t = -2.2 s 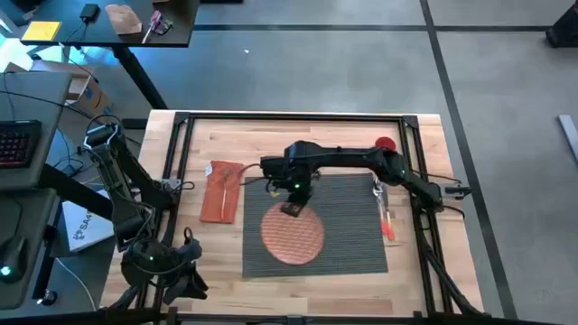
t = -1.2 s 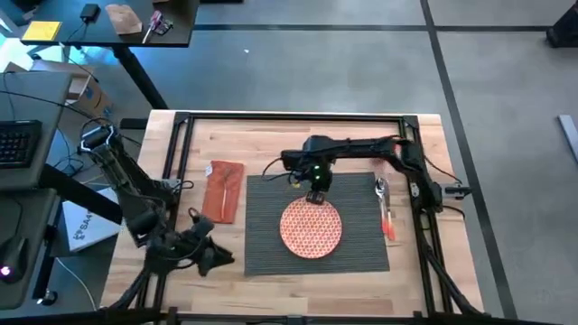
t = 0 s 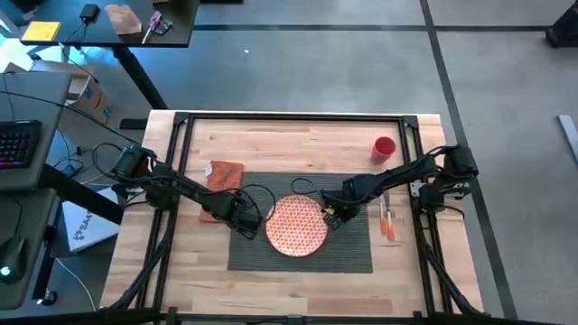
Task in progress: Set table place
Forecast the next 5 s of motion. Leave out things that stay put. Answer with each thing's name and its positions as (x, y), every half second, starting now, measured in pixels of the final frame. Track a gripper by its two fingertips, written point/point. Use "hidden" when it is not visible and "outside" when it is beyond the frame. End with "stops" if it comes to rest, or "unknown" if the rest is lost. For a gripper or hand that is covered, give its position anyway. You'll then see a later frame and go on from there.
red cup: (383, 150) (383, 150) (383, 150) (381, 151) (368, 162) (353, 176) (351, 179) stops
left gripper: (247, 234)/(252, 228) (242, 230)/(247, 225) (244, 220)/(251, 210) (249, 209)/(257, 201) (252, 199)/(259, 192) stops
right gripper: (329, 223)/(326, 218) (326, 218)/(322, 213) (352, 181)/(345, 170) (375, 157)/(368, 146) (364, 171)/(357, 161) (348, 186)/(342, 177) (350, 192)/(343, 183) (366, 200)/(361, 191) (376, 203)/(379, 197) (379, 202)/(384, 198) (369, 204)/(374, 201)

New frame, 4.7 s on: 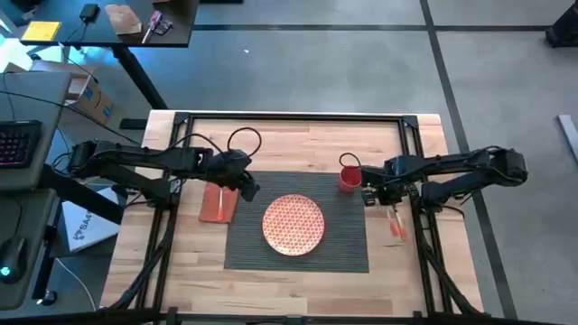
red-handled spoon: (387, 209) (366, 213) (345, 218) (324, 222) stops
red-handled knife: (396, 211) (396, 212) (396, 212) (396, 212) (396, 212) (396, 212) (396, 212) (396, 212) (396, 212) (392, 216) (373, 230)
left gripper: (253, 196)/(260, 188) (255, 199)/(261, 192) (256, 201)/(262, 197) (258, 204)/(263, 201) stops
right gripper: (381, 201)/(386, 199) (361, 206)/(366, 203) (341, 210)/(346, 208) (321, 215)/(326, 213) (350, 218)/(352, 213) (375, 220)/(374, 212) (379, 215)/(382, 207) (382, 219)/(386, 212) (389, 226)/(397, 221) (390, 229)/(396, 227) (372, 244)/(378, 242)

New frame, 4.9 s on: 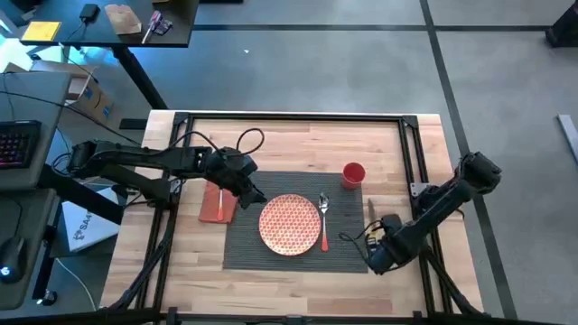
red-handled knife: (374, 229) (370, 233) (369, 234) (368, 235) (367, 237) (366, 237) (365, 237) (356, 231) (343, 224) (339, 222) (338, 221)
left gripper: (263, 203)/(267, 200) (263, 205)/(267, 202) (262, 206)/(267, 203) (263, 206)/(267, 203) (263, 206)/(267, 203) (263, 207)/(267, 204) (263, 207)/(267, 204) (264, 207)/(268, 204) (264, 207)/(268, 204) (258, 208)/(263, 206) (250, 210)/(257, 208)
right gripper: (373, 244)/(378, 242) (368, 246)/(375, 245) (364, 250)/(375, 248) (364, 249)/(374, 247) (363, 247)/(373, 245) (361, 242)/(370, 241) (361, 237)/(367, 237) (353, 233)/(359, 232) (340, 227)/(346, 226) (337, 225)/(342, 224) (335, 224)/(340, 223)

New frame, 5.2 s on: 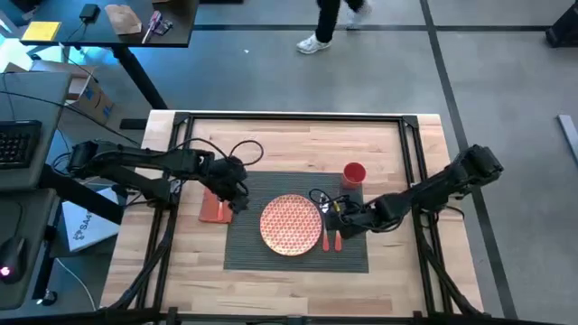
red cloth napkin: (222, 192) (222, 192) (222, 192) (222, 192) (222, 192) (224, 195) (233, 206) (243, 221) (244, 224) (244, 228) (245, 230)
red-handled fork: (221, 194) (221, 194) (221, 194) (221, 194) (221, 194) (224, 197) (233, 208) (243, 224) (243, 227) (243, 230) (243, 233)
left gripper: (239, 211)/(247, 207) (222, 211)/(234, 206) (222, 210)/(234, 204) (225, 211)/(233, 205) (227, 211)/(232, 207) (230, 215)/(234, 211) (238, 225)/(242, 221) (247, 238)/(251, 234) (249, 226)/(253, 222) (251, 215)/(254, 210) (252, 204)/(256, 198)
right gripper: (334, 224)/(341, 223) (333, 222)/(342, 220) (333, 222)/(342, 220) (333, 222)/(342, 220) (333, 222)/(342, 220) (333, 222)/(342, 220) (333, 222)/(342, 220) (336, 221)/(345, 219) (351, 217)/(356, 215) (365, 213)/(368, 210) (375, 210)/(376, 206)

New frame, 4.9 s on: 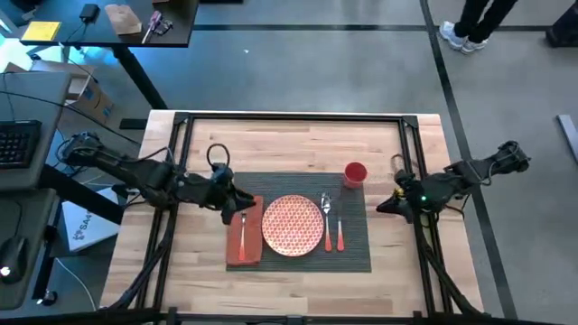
left gripper: (252, 206)/(256, 200) (255, 197)/(256, 190) (259, 190)/(258, 183) (259, 182)/(257, 175) (259, 174)/(256, 167) (256, 166)/(252, 158) (239, 157)/(237, 149) (224, 158)/(223, 149) (225, 169)/(224, 160) (229, 177)/(228, 169) (229, 181)/(229, 172)
right gripper: (377, 210)/(377, 207) (368, 207)/(369, 204) (366, 199)/(367, 196) (365, 195)/(365, 192) (364, 192)/(364, 189) stops

